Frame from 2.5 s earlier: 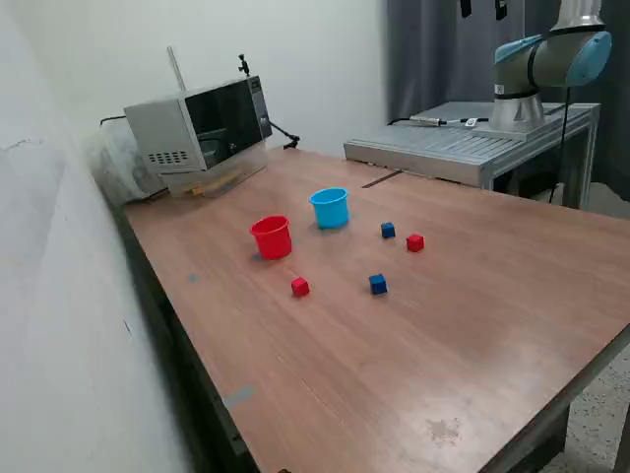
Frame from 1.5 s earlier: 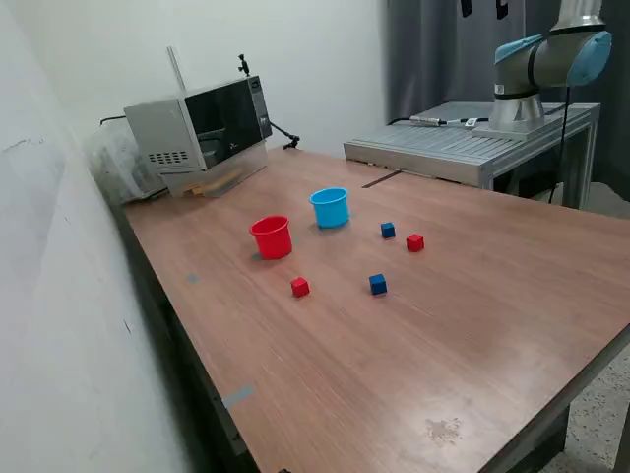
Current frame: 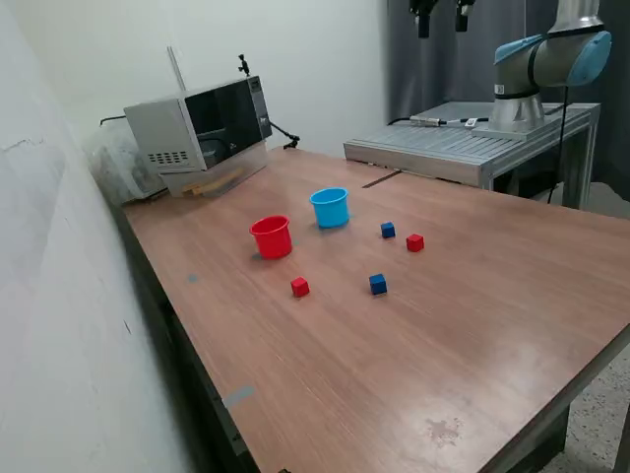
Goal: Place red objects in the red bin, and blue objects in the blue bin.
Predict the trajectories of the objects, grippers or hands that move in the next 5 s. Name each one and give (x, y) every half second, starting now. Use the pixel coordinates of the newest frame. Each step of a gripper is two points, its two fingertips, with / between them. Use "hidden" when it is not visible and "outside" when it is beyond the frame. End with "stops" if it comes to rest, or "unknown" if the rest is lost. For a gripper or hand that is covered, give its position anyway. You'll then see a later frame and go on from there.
blue cube: (388, 230) (388, 230) (388, 230) (388, 230) (388, 230) (388, 230) (388, 230) (383, 210) (370, 171) (345, 162) (333, 173)
gripper: (425, 36)/(460, 31) (387, 119)/(410, 123) (382, 169)/(398, 178) (389, 194)/(403, 207) (391, 209)/(405, 223) (388, 214)/(402, 229) (392, 228)/(392, 228) (389, 222)/(389, 222) (380, 156)/(380, 156) (342, 160)/(342, 160) (335, 172)/(335, 172)

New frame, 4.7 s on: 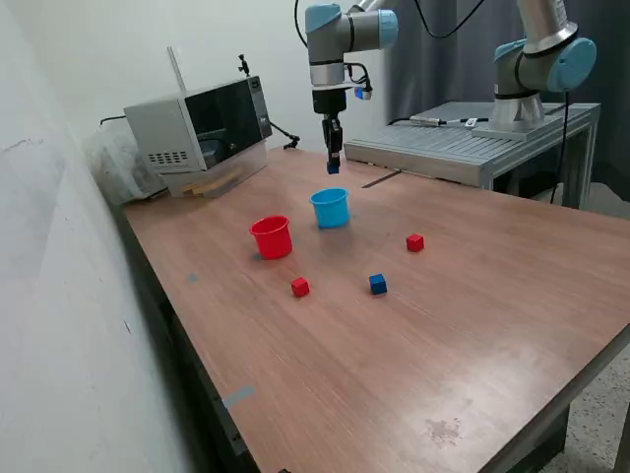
blue cube: (378, 284) (378, 284) (378, 284) (378, 284) (378, 284) (378, 284) (378, 284) (378, 284) (378, 284) (378, 284) (379, 253)
gripper: (335, 165)/(335, 165) (335, 174)/(335, 174) (331, 165)/(338, 174) (341, 115)/(355, 120) (391, 68)/(419, 66) (418, 52)/(453, 44) (385, 176)/(407, 188) (376, 250)/(392, 273) (368, 260)/(382, 284) (369, 265)/(386, 289) (381, 284)/(381, 284)

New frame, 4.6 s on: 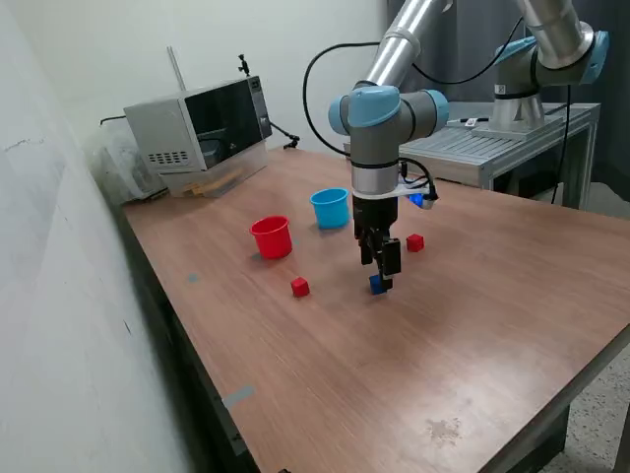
blue cube: (378, 284) (379, 246) (381, 208) (382, 169) (368, 170) (354, 171) (340, 171) (335, 171) (332, 171) (331, 174) hidden
gripper: (370, 266)/(388, 289) (381, 284)/(381, 284) (378, 246)/(378, 246) (385, 170)/(385, 170) (340, 162)/(340, 162) (337, 169)/(337, 169) (341, 172)/(341, 172) (338, 171)/(338, 171) (332, 172)/(332, 172) stops

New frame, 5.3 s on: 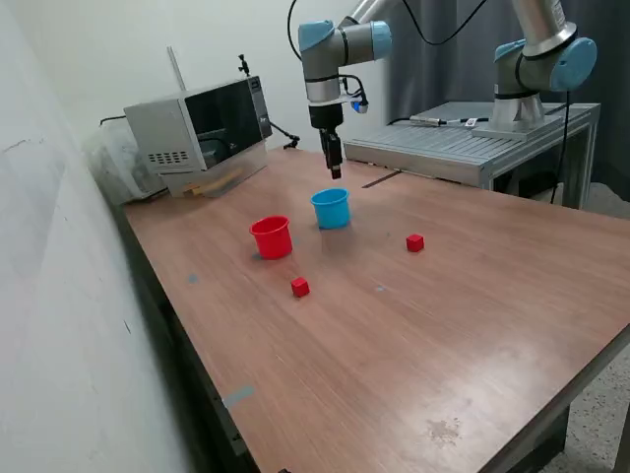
red cube: (415, 242) (415, 242) (415, 242) (415, 242) (415, 242) (415, 242) (415, 242) (415, 242) (415, 242) (412, 220) (393, 171)
gripper: (332, 170)/(336, 177) (329, 144)/(337, 154) (361, 96)/(384, 100) (424, 88)/(467, 88) (419, 161)/(459, 166) (400, 209)/(431, 220) (402, 220)/(432, 232) (403, 228)/(433, 240) (419, 243)/(419, 243) (415, 225)/(415, 225) (409, 168)/(409, 168)

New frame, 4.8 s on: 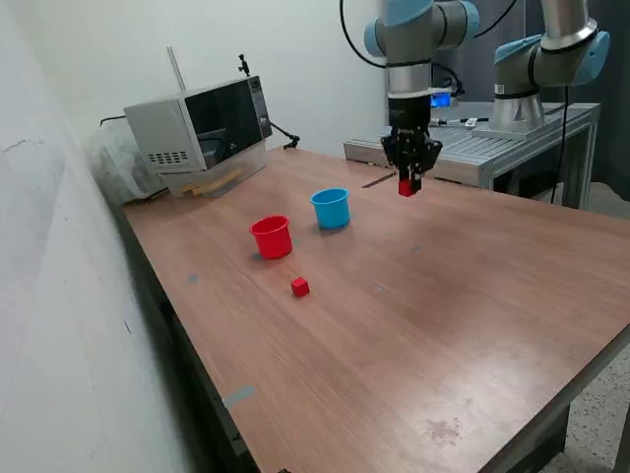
red cube: (408, 187) (370, 147) (308, 169) (276, 190) (269, 204) hidden hidden hidden hidden hidden hidden
gripper: (412, 187)/(412, 187) (377, 150)/(377, 150) (303, 164)/(303, 164) (277, 196)/(277, 196) (271, 207)/(271, 207) (271, 207)/(271, 207) (269, 200)/(273, 208) (269, 177)/(278, 188) (293, 118)/(311, 123) (304, 121)/(329, 125) (296, 217)/(320, 230)

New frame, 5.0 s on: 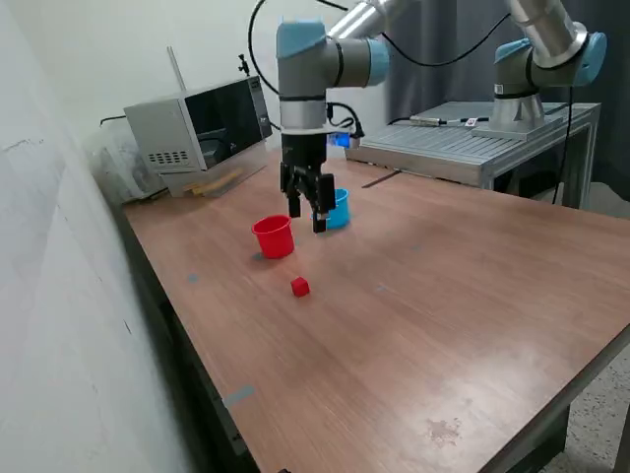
red cube: (300, 287) (300, 287) (300, 287) (301, 288) (303, 289) (296, 232) (289, 178) (285, 199) (276, 211) hidden hidden
gripper: (296, 217)/(320, 230) (299, 248)/(322, 264) (294, 267)/(318, 285) (300, 284)/(309, 291) (305, 290)/(305, 290) (296, 233)/(296, 233) (290, 178)/(290, 178) (282, 194)/(282, 194) (277, 216)/(277, 216) (272, 216)/(272, 216) (266, 199)/(279, 213)

